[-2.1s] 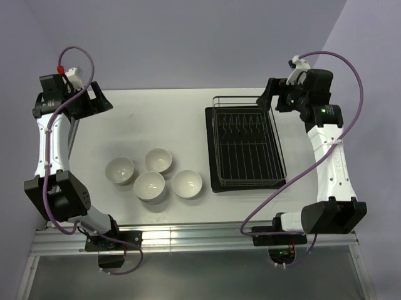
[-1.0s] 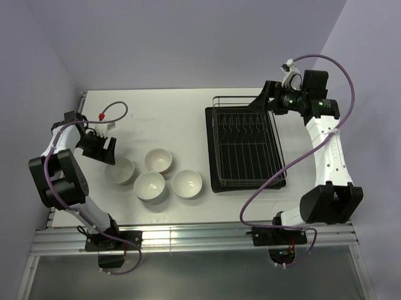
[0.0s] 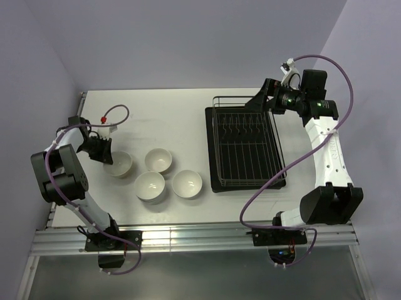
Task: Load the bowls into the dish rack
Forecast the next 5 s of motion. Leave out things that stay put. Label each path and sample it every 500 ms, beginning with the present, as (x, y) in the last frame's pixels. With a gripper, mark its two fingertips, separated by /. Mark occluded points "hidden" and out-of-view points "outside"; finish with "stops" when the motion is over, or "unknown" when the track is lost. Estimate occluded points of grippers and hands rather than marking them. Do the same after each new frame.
beige bowl: (118, 164) (143, 145) (172, 127) (201, 117) (216, 136) (221, 140) (224, 140) (225, 140) stops
robot's left gripper: (112, 163)/(112, 163) (110, 99)/(111, 99) (153, 83)/(154, 83) (194, 103)/(195, 104) (208, 125)/(208, 125) (214, 128)/(215, 129) (218, 131)/(219, 132) stops
robot's right gripper: (246, 105)/(260, 107) (252, 88)/(268, 80) (247, 92)/(260, 83) (236, 102)/(247, 81) (225, 144)/(230, 123) (231, 165)/(235, 141) (230, 154)/(236, 128) (227, 153)/(231, 127) (226, 151)/(229, 130) stops

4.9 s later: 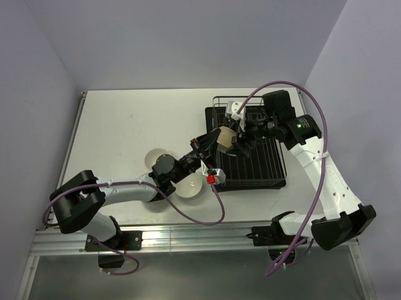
beige bowl: (227, 140) (227, 139) (230, 135) (239, 127) (247, 117) (250, 108) (251, 107) (252, 106) (252, 109) stops
robot's left gripper: (221, 131)/(222, 132) (220, 127)/(223, 132) (219, 124)/(225, 134) (214, 120)/(224, 135) (198, 111)/(215, 131) (175, 101)/(198, 116) (169, 107)/(192, 120) stops
robot's right gripper: (226, 151)/(229, 131) (228, 149)/(232, 130) (233, 145)/(238, 127) (245, 138)/(251, 120) (253, 129)/(258, 111) (254, 117)/(257, 98) (256, 114)/(257, 96) (256, 112)/(257, 95) (255, 115)/(256, 98) (255, 119)/(255, 103) (255, 120)/(255, 103)

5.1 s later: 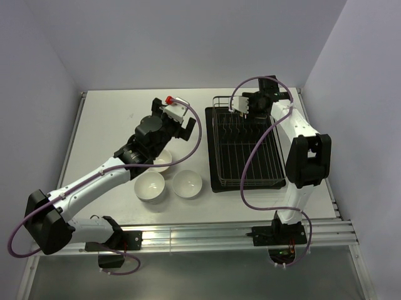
beige bowl: (159, 161) (159, 161) (159, 161) (159, 161) (159, 161) (159, 161) (159, 161) (158, 157) (160, 135) (172, 99) (191, 124)
robot's left gripper: (170, 107)/(192, 119) (171, 107)/(192, 119) (171, 105)/(193, 118) (171, 105)/(193, 118) (149, 114)/(170, 118) (141, 142)/(155, 143) (146, 155)/(154, 156) (150, 158)/(152, 159) (149, 131)/(151, 132) (159, 91)/(160, 92) (183, 111)/(184, 113)
robot's right gripper: (255, 120)/(255, 103) (255, 120)/(255, 104) (256, 123)/(255, 103) (259, 124)/(259, 104) (258, 116)/(264, 94) (244, 104)/(257, 85) (238, 116)/(249, 99) (237, 118)/(247, 102) (236, 117)/(246, 101) (238, 109)/(252, 93) (235, 118)/(245, 97)

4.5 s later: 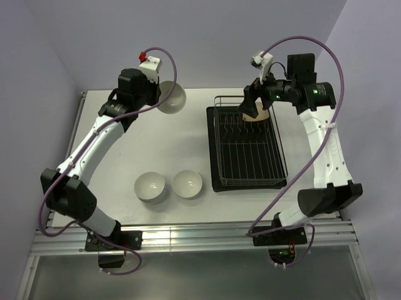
beige bowl: (170, 97) (190, 122) (208, 143) (214, 146) (217, 149) (218, 149) (218, 148) (219, 147) (225, 144) (234, 140) (240, 134)
robot's left gripper: (158, 91)/(160, 92) (181, 109)/(182, 110) (202, 130)/(203, 131) (209, 138)/(210, 139) (212, 141)/(213, 142) (213, 141)/(214, 142) (212, 140)/(213, 141) (215, 139)/(215, 140) (222, 134)/(224, 137) (224, 126)/(231, 139) (211, 116)/(223, 133)
robot's right gripper: (238, 109)/(251, 93) (236, 117)/(246, 96) (226, 148)/(231, 127) (225, 161)/(228, 136) (221, 162)/(223, 135) (217, 163)/(220, 138) (216, 161)/(219, 140) (219, 160)/(222, 140) (226, 156)/(232, 137) (239, 153)/(245, 135) (246, 145)/(252, 128)

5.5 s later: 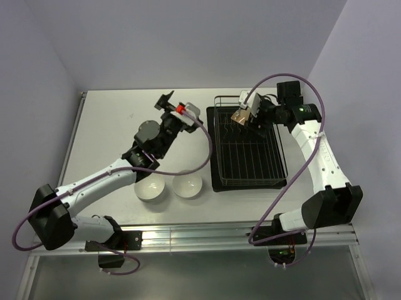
beige bowl: (243, 118) (239, 111) (234, 107) (231, 108) (230, 113) (229, 115) stops
white bowl: (187, 184) (187, 184) (187, 184) (187, 184) (187, 184) (187, 184) (187, 184) (187, 184) (187, 184) (186, 183) (188, 174)
robot's left gripper: (175, 92)/(197, 108) (151, 101)/(175, 105) (151, 116)/(173, 118) (152, 118)/(174, 119) (154, 119)/(175, 121) (155, 121)/(176, 123) (153, 123)/(174, 125) (165, 140)/(178, 150) (176, 165)/(182, 175) (180, 175)/(183, 180) (184, 174)/(185, 175)
robot's right gripper: (248, 129)/(254, 112) (243, 119)/(247, 101) (236, 116)/(238, 99) (234, 117)/(235, 101) (233, 121)/(232, 105) (232, 126)/(231, 106) (233, 124)/(234, 103) (232, 114)/(243, 92) (233, 140)/(248, 129) (231, 148)/(245, 143) (231, 145)/(244, 143)

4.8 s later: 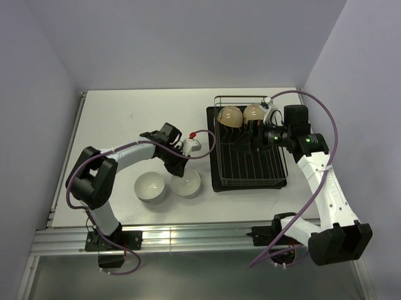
white bowl: (185, 182) (193, 158) (209, 126) (229, 125) (232, 122) (234, 126) (234, 126) (237, 130) (245, 135) (244, 145) (245, 153)
robot's left gripper: (182, 175)/(183, 176) (191, 151)/(191, 151) (203, 117)/(204, 117) (225, 122)/(225, 122) (229, 120)/(230, 121) (233, 124)/(233, 125) (232, 124)/(233, 125) (228, 127)/(236, 128) (213, 123)/(226, 124) (187, 108)/(201, 109) (176, 114)/(191, 114)
robot's right gripper: (232, 147)/(246, 144) (229, 141)/(240, 141) (230, 132)/(241, 132) (235, 128)/(247, 132) (235, 128)/(246, 132) (234, 127)/(245, 132) (235, 128)/(245, 133) (237, 131)/(248, 136) (242, 137)/(257, 140) (237, 147)/(253, 147) (234, 154)/(252, 151)

